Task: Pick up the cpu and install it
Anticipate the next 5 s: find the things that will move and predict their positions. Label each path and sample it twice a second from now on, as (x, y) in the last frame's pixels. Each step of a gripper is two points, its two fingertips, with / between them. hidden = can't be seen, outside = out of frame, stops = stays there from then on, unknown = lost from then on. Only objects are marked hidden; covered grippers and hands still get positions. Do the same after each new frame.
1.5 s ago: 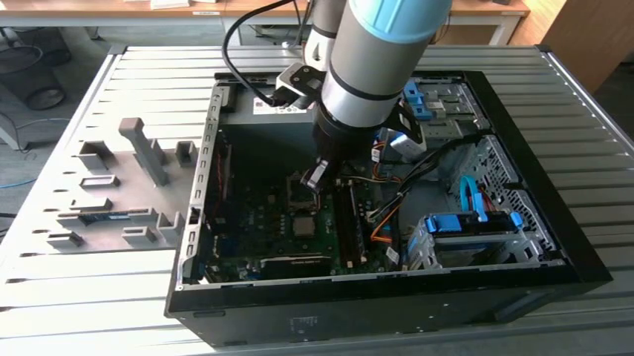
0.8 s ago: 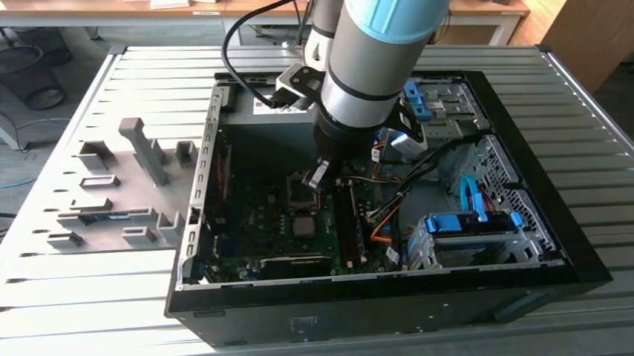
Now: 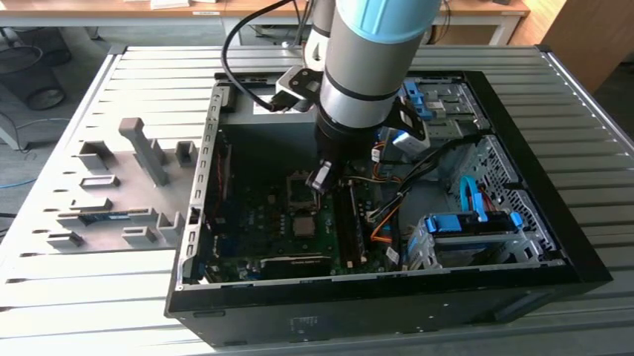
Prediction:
gripper: (330, 187)/(330, 188) (330, 180)/(330, 180) (330, 180)/(330, 180) (332, 181)/(332, 181) (333, 181)/(333, 181) (333, 180)/(333, 181) (332, 177)/(332, 177) (332, 175)/(332, 175) stops

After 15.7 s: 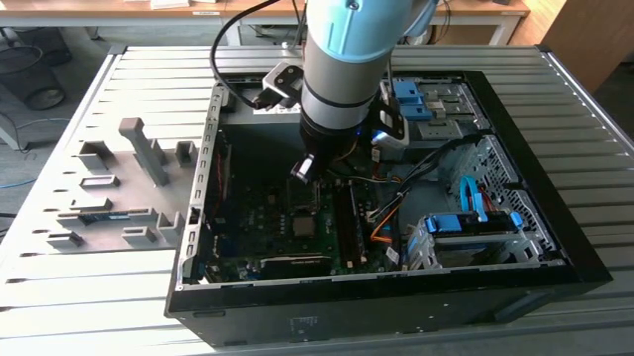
metal CPU socket load plate: (302, 195) (302, 197) (302, 198) (302, 199) (302, 201) (302, 203) (302, 204) (302, 205) (303, 211) (304, 224) (304, 226)
gripper: (320, 173)/(320, 173) (320, 176)/(320, 177) (320, 179)/(320, 179) (320, 179)/(320, 179) (320, 182)/(320, 182) (320, 188)/(320, 188) (320, 189)/(320, 189) (320, 190)/(320, 190) stops

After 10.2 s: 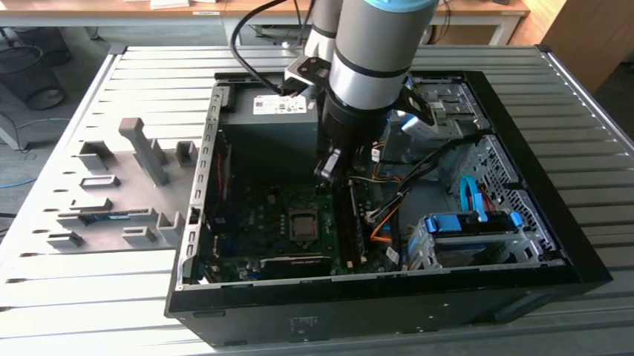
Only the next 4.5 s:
gripper: (338, 183)/(337, 183) (336, 176)/(336, 176) (335, 175)/(335, 175) (332, 176)/(332, 176) (330, 177)/(330, 177) (328, 176)/(328, 176) (325, 177)/(325, 177) (325, 180)/(325, 180) (324, 183)/(324, 184) (324, 187)/(324, 187)

